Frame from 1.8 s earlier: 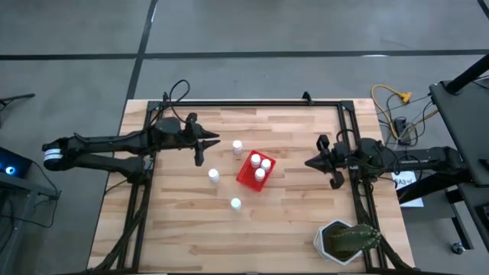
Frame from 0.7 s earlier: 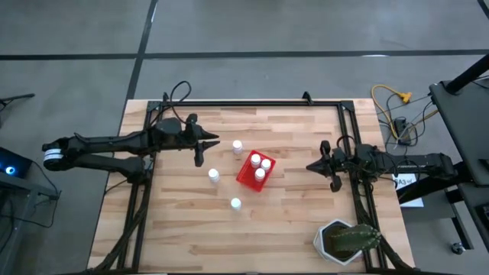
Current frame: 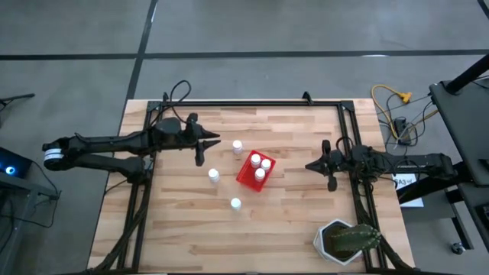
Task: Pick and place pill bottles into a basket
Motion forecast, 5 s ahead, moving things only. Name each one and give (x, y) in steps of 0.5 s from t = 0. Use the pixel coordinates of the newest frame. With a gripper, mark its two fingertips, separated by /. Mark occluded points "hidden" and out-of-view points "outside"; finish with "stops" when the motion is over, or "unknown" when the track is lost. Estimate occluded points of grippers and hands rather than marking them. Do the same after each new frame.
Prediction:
robot's left gripper: (220, 136)/(221, 140) (220, 136)/(221, 139) (220, 133)/(222, 140) (225, 131)/(229, 144) (227, 134)/(231, 150) (234, 134)/(236, 150) (236, 136)/(238, 153) stops

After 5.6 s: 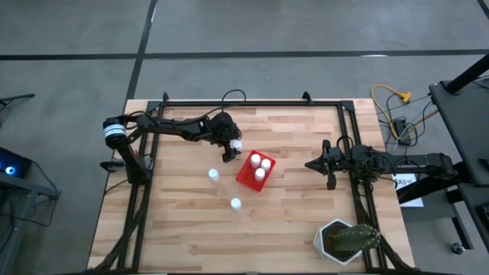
white pill bottle: (236, 144) (236, 144) (236, 144) (236, 141) (237, 143) (244, 159) (247, 168) stops
robot's left gripper: (238, 138)/(241, 152) (238, 140)/(240, 150) (239, 142)/(240, 148) (240, 138)/(241, 144) (240, 136)/(241, 143) (246, 154)/(245, 161) (251, 164)/(250, 171) (251, 164)/(250, 171) (252, 165)/(250, 172) (254, 163)/(252, 170) (253, 161)/(252, 168)

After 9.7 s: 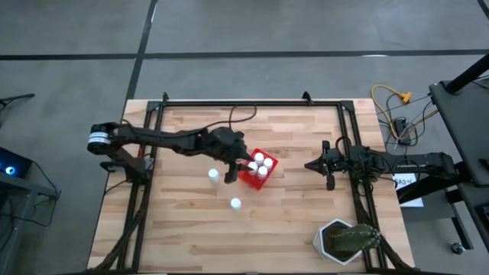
robot's left gripper: (254, 161)/(253, 169) (242, 157)/(242, 157) (226, 154)/(226, 154) (210, 157)/(210, 157) (208, 157)/(208, 157) (208, 157)/(208, 157) (208, 156)/(208, 160) (208, 155)/(208, 161) (208, 155)/(208, 161) (209, 159)/(208, 168) (207, 157)/(208, 171)
robot's right gripper: (304, 166)/(304, 166) (304, 162)/(304, 162) (306, 157)/(306, 157) (308, 149)/(308, 149) (308, 143)/(308, 143) (302, 143)/(302, 142) (302, 142)/(303, 141) (301, 152)/(301, 151) (311, 159)/(310, 158) stops

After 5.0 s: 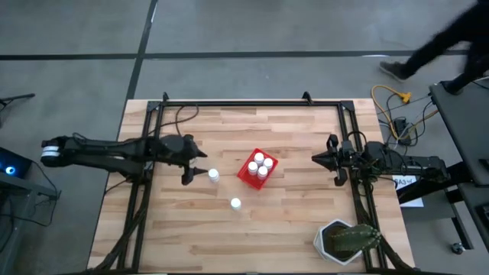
white pill bottle: (214, 176) (214, 176) (214, 176) (214, 176) (213, 175) (214, 174) (220, 169) (227, 165) (235, 168) (246, 171) (245, 173)
robot's left gripper: (207, 157)/(208, 171) (212, 166)/(211, 179) (214, 169)/(214, 181) (215, 169)/(214, 181) (215, 168)/(215, 180) (215, 170)/(215, 178) (222, 167)/(222, 174) (230, 161)/(230, 168) (236, 162)/(235, 169) (250, 167)/(248, 174) (247, 170)/(245, 176)

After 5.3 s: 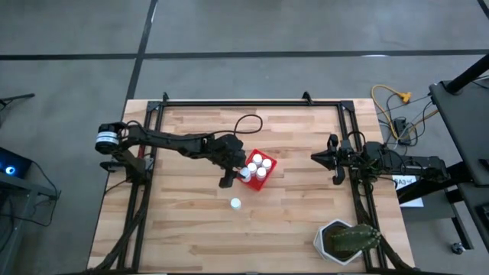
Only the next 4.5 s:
robot's left gripper: (247, 170)/(245, 177) (246, 170)/(245, 177) (246, 171)/(245, 178) (246, 172)/(244, 178) (246, 171)/(244, 179) (248, 169)/(245, 178) (244, 169)/(242, 178) (242, 167)/(239, 177) (238, 186)/(234, 196) (238, 192)/(233, 202)

